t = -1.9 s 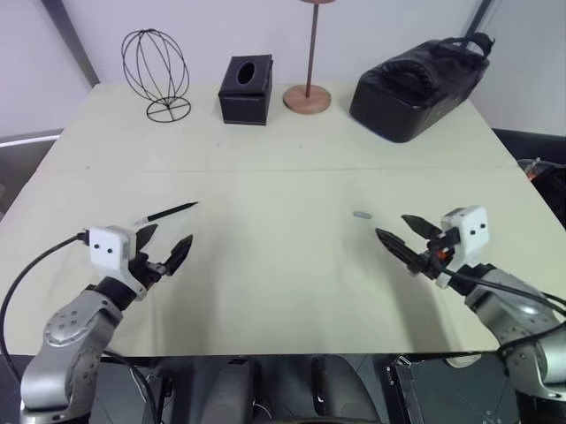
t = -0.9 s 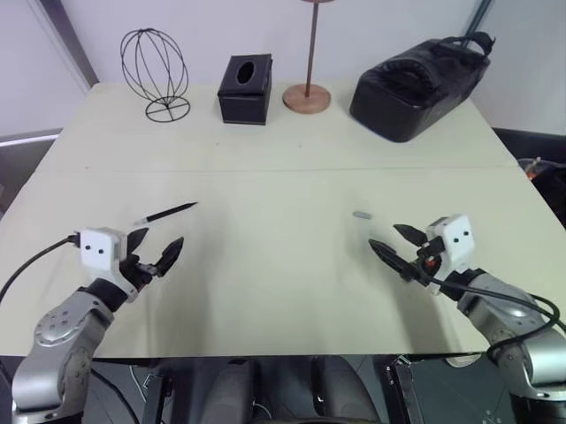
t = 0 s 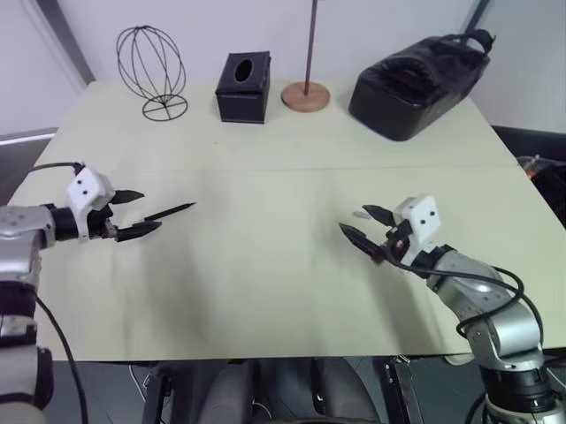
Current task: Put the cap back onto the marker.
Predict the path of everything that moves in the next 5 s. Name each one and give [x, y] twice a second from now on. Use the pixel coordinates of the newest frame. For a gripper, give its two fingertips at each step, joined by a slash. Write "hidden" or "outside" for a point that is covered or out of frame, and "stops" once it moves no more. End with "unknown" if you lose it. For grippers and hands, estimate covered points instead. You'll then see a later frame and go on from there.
black marker: [165, 213] [165, 213] [165, 213] [179, 213] [193, 213] [227, 210] [244, 227] [252, 239] [249, 239] [249, 237] [251, 232]
left gripper: [145, 195]/[163, 223] [168, 195]/[182, 220] [173, 204]/[187, 223] [190, 206]/[198, 219] [206, 208]/[209, 215] [241, 204]/[243, 210] [257, 221]/[259, 228] [265, 232]/[267, 239] [262, 233]/[264, 239] [263, 230]/[265, 236] [263, 225]/[266, 231]
right gripper: [362, 206]/[339, 223] [338, 198]/[316, 222] [340, 198]/[318, 221] [355, 198]/[333, 220] [371, 198]/[349, 219] [396, 195]/[374, 214] [386, 202]/[369, 222] [378, 206]/[364, 225] [369, 207]/[356, 225] [363, 205]/[351, 221] [357, 209]/[353, 216]

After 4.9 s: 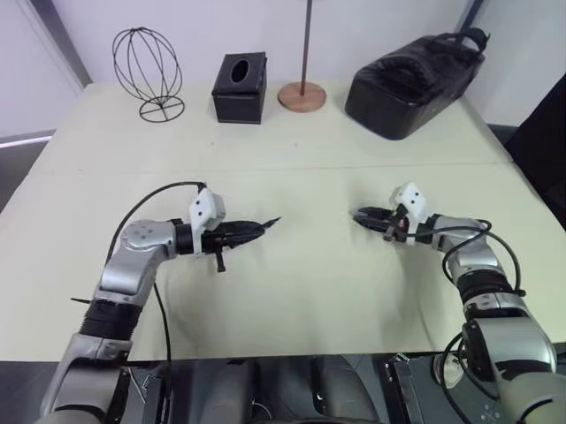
black marker: [250, 232] [253, 229] [255, 225] [264, 220] [277, 217] [280, 220] stops
translucent grey marker cap: [359, 214] [361, 209] [364, 205] [348, 205] [329, 206] [326, 212] [324, 219] [321, 221] [319, 220] [313, 219] [312, 220]
left gripper: [263, 225]/[265, 231] [265, 222]/[267, 228] [267, 218]/[269, 224] [277, 213]/[279, 220] [291, 212]/[293, 219] [293, 215]/[294, 222] [295, 219]/[295, 226] stops
right gripper: [356, 210]/[353, 217] [358, 206]/[354, 213] [359, 201]/[356, 208] [344, 201]/[341, 209] [326, 201]/[324, 210] [322, 208]/[321, 216] [320, 215]/[319, 223] [318, 217]/[317, 225] [316, 216]/[316, 225] [310, 215]/[310, 224] [310, 216]/[309, 225]

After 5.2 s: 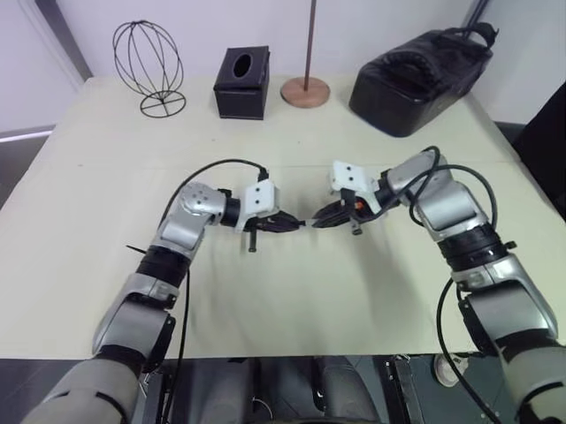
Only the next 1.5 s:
black marker: [283, 223] [287, 216] [244, 213] [200, 210]
translucent grey marker cap: [315, 222] [319, 216] [266, 206] [213, 196]
left gripper: [299, 221]/[300, 228] [302, 214]/[304, 221] [251, 205]/[265, 213] [199, 197]/[225, 206]
right gripper: [312, 217]/[311, 226] [315, 211]/[317, 248] [343, 192]/[331, 220] [371, 173]/[346, 191]

